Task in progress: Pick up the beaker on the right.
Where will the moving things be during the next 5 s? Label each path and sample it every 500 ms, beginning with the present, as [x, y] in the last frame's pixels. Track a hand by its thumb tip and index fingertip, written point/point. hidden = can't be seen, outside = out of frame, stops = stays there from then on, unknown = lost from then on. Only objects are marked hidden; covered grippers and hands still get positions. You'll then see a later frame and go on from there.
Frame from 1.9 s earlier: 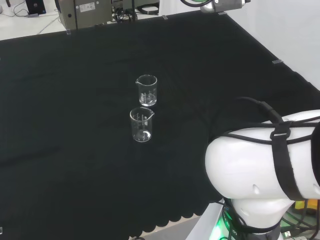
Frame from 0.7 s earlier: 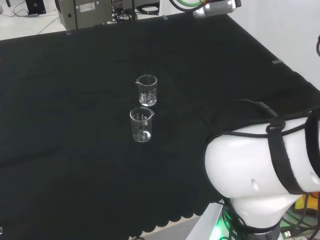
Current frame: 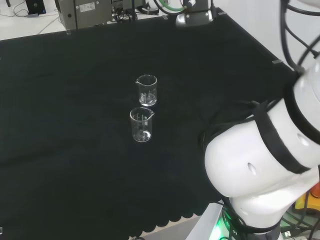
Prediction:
black and white robot hand: [146, 8]/[156, 1] [142, 32]/[151, 14] [146, 39]/[154, 20] [147, 55]/[153, 36] [148, 68]/[152, 49] [149, 76]/[150, 53] [150, 83]/[147, 57] [152, 86]/[147, 59] [152, 89]/[147, 62] [152, 91]/[146, 65] [150, 93]/[145, 69]

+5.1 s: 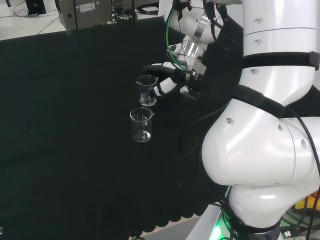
black and white robot hand: [150, 94]/[145, 70] [148, 95]/[144, 73] [146, 96]/[141, 75] [144, 96]/[141, 76] [143, 95]/[140, 77] [143, 96]/[140, 78] [142, 97]/[139, 79] [141, 98]/[138, 80] [138, 98]/[137, 82] [137, 100]/[137, 84] [137, 97]/[138, 81]

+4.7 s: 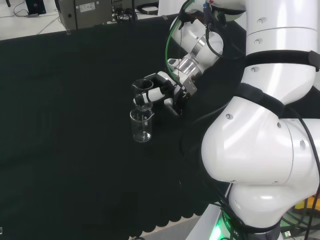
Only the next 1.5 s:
clear glass beaker: [143, 95] [145, 87] [147, 80] [149, 74]
black and white robot hand: [136, 101]/[137, 85] [138, 94]/[138, 78] [140, 87]/[140, 70] [141, 82]/[141, 64]

